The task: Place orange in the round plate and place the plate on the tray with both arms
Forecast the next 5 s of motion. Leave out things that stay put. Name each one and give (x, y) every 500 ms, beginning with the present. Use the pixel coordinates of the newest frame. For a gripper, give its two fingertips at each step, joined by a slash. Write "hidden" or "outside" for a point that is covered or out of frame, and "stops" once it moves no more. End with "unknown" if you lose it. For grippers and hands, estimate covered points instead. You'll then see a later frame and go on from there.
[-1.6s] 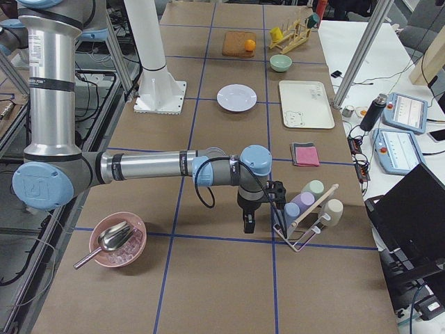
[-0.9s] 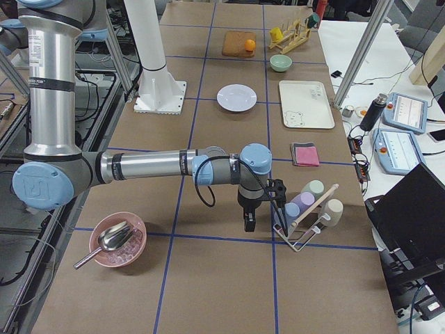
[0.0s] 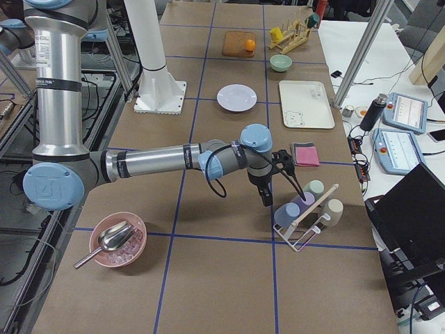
orange: (250, 45) (250, 45) (250, 45) (250, 45) (250, 45) (249, 50) (247, 62) (245, 74) (241, 87) (238, 96) (238, 98)
robot's left gripper: outside/(250, 0) (253, 17)/(250, 22) (254, 35)/(252, 41) (252, 41)/(250, 48) (251, 44)/(249, 51) (250, 46)/(248, 51) (254, 51)/(253, 56) (247, 67)/(247, 74) (242, 86)/(243, 94) (238, 97)/(239, 105) (242, 91)/(242, 99)
robot's right gripper: (258, 183)/(266, 204) (261, 162)/(267, 182) (260, 160)/(264, 180) (260, 162)/(264, 181) (260, 162)/(265, 182) (261, 162)/(265, 182) (260, 161)/(265, 181) (260, 156)/(264, 175) (259, 148)/(262, 167) (259, 146)/(261, 165) (260, 143)/(262, 162)

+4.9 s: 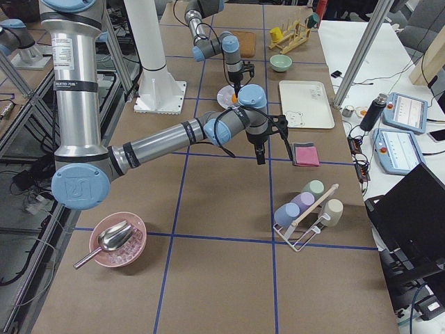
orange: (238, 98) hidden hidden hidden hidden (238, 98) (238, 98) (239, 98) (240, 97) (244, 95) (252, 91)
white round plate: (236, 97) (236, 97) (236, 97) (236, 97) (236, 97) (236, 97) (236, 97) (237, 97) (238, 97) (241, 95) (246, 91)
robot's left gripper: (239, 95)/(240, 104) (252, 66)/(251, 75) (266, 27)/(262, 36) outside/(262, 5) outside outside stops
robot's right gripper: (259, 144)/(262, 163) (260, 132)/(260, 151) (258, 109)/(252, 128) (246, 93)/(238, 110) (233, 95)/(224, 110) (228, 96)/(218, 109) (224, 96)/(215, 109) (226, 97)/(219, 107) (230, 99)/(224, 108) (232, 103)/(230, 105) (238, 97)/(237, 99)

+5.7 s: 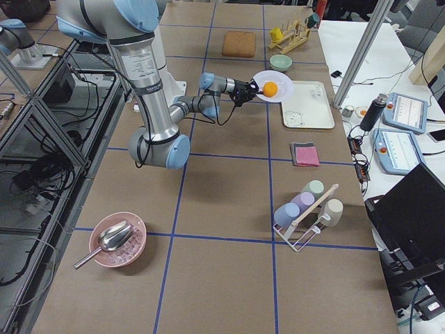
orange: (270, 89) (285, 92) (300, 95) (302, 96) (299, 96) (296, 97) (294, 97) hidden hidden (294, 97) (294, 97)
white round plate: (273, 86) (287, 93) (301, 99) stops
robot's right gripper: (267, 95)/(267, 96) (284, 100)/(283, 101) (294, 102)/(293, 104) (294, 100)/(291, 104) (285, 94)/(276, 108) (285, 103)/(281, 116) (289, 128)/(293, 143) (275, 173)/(282, 194) (246, 207)/(249, 232) (243, 209)/(246, 234) (243, 209)/(246, 234)

